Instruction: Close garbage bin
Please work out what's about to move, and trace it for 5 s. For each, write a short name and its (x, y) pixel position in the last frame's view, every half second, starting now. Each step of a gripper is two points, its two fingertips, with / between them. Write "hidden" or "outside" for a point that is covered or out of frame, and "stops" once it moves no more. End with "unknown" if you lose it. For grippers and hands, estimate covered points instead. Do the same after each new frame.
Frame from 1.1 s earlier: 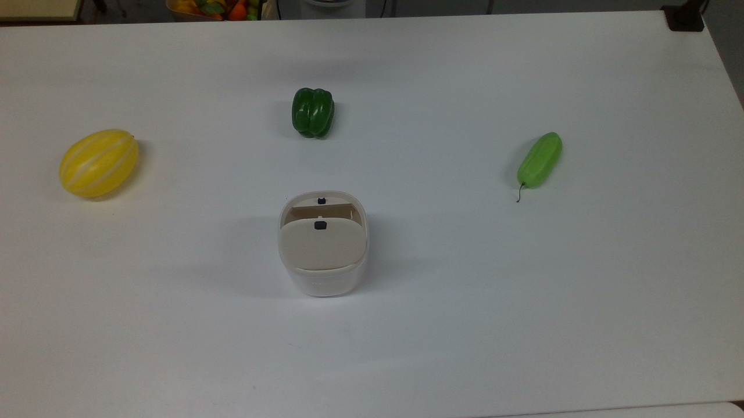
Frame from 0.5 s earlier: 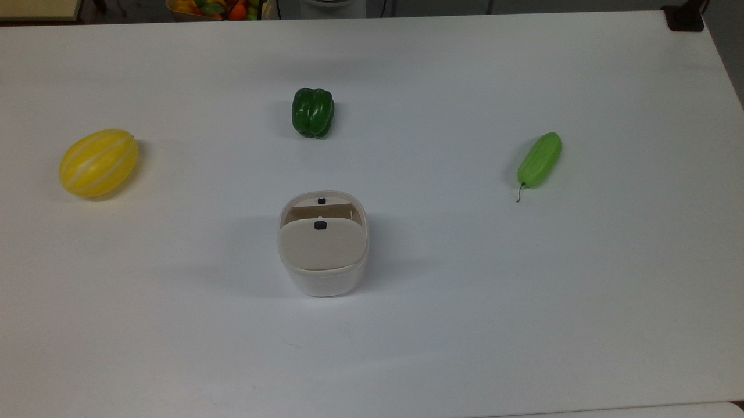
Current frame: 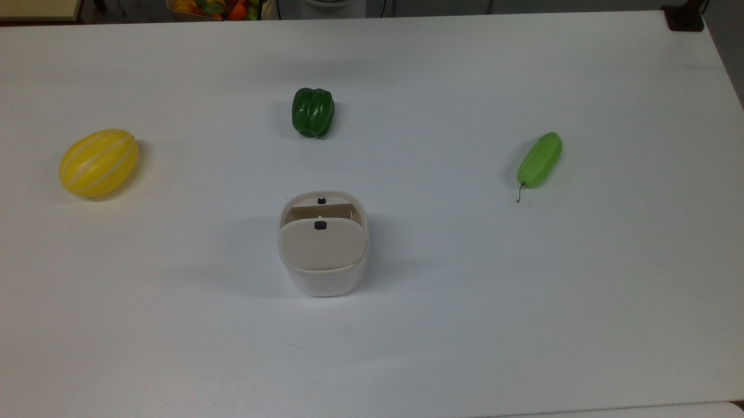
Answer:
gripper: outside outside (239, 9)/(242, 9) (246, 70)/(246, 70) (253, 130)/(253, 130) (287, 192)/(288, 192) (325, 220)/(326, 220) (323, 234)/(324, 234) (327, 225)/(327, 225) (321, 217)/(322, 217) (322, 218)/(323, 218)

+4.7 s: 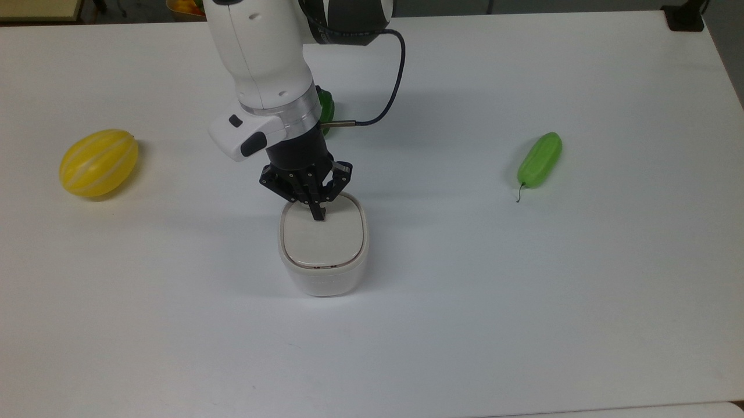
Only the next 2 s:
gripper: (322, 217)/(323, 217) (322, 218)/(323, 218) (309, 195)/(309, 195) (271, 100)/(289, 100) (238, 39)/(289, 40)

